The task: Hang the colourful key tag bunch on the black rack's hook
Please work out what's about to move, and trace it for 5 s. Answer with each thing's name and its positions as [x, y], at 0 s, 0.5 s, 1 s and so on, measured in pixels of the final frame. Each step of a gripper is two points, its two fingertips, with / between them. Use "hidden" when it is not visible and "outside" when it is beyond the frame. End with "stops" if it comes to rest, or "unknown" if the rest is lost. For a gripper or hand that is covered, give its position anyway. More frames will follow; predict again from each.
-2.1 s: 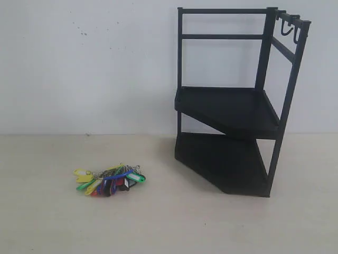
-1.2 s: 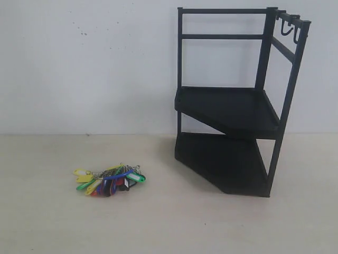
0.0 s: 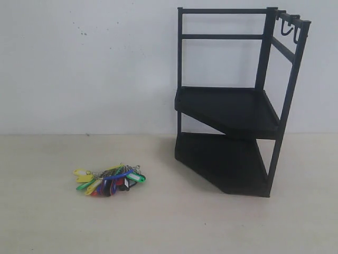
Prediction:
colourful key tag bunch: [110, 180] [110, 180] [110, 180] [110, 180] [110, 180] [110, 180] [116, 177] [125, 163] [128, 139] [136, 117] [144, 121]
robot's right gripper: outside [291, 134]/[291, 134] [132, 171]/[132, 171] [105, 198]/[108, 174] [120, 181]/[125, 159] [118, 183]/[122, 166] [117, 186]/[121, 172] [126, 172]/[127, 170] [115, 103]/[117, 102] [121, 105]/[124, 104] [159, 104]/[161, 103]

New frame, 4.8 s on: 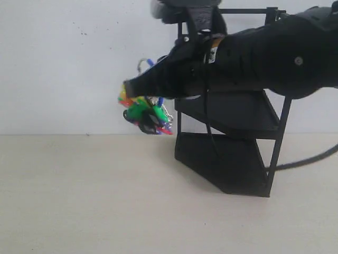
colourful key tag bunch: [147, 105] [139, 145] [189, 149] [271, 135] [329, 108] [326, 77] [309, 80] [308, 84] [307, 85] [296, 89] [288, 92]
robot's right gripper: [143, 86]/[146, 86] [147, 108]/[149, 107] [168, 116]/[171, 115] [294, 93]/[297, 93] outside [337, 38]/outside [318, 41]/[321, 40] [312, 44]/[315, 43] [308, 45]/[311, 44] [307, 50]/[311, 49] [310, 43]/[330, 36]

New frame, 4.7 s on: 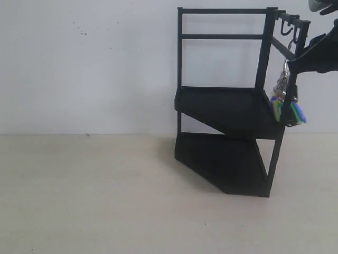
robot's right gripper: [299, 54]/[318, 47] [330, 46]/outside outside outside stops

